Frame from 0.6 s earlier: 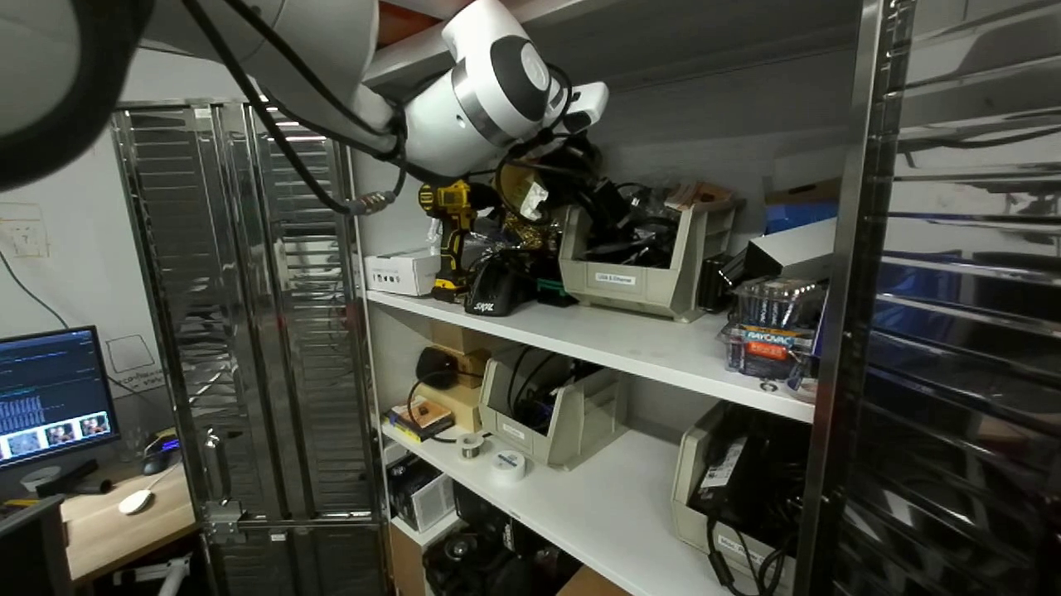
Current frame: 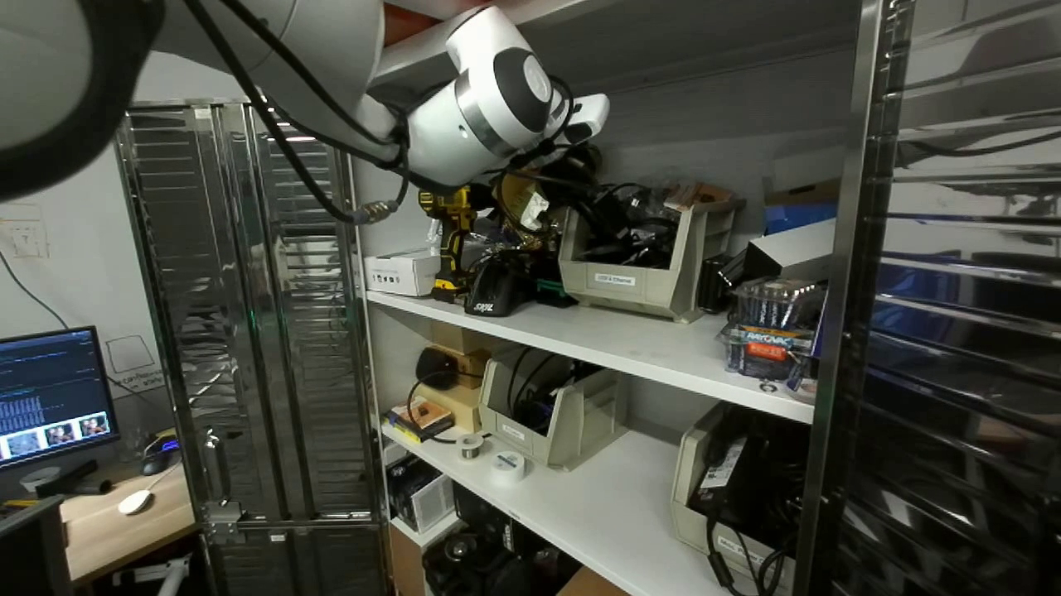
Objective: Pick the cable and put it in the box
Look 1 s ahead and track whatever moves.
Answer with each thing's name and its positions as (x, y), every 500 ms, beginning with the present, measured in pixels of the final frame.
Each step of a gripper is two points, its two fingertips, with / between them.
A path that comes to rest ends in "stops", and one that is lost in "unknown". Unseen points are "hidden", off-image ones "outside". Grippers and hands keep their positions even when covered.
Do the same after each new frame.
gripper: (629, 244)/(601, 229) (618, 257)/(588, 241) (552, 308)/(513, 286)

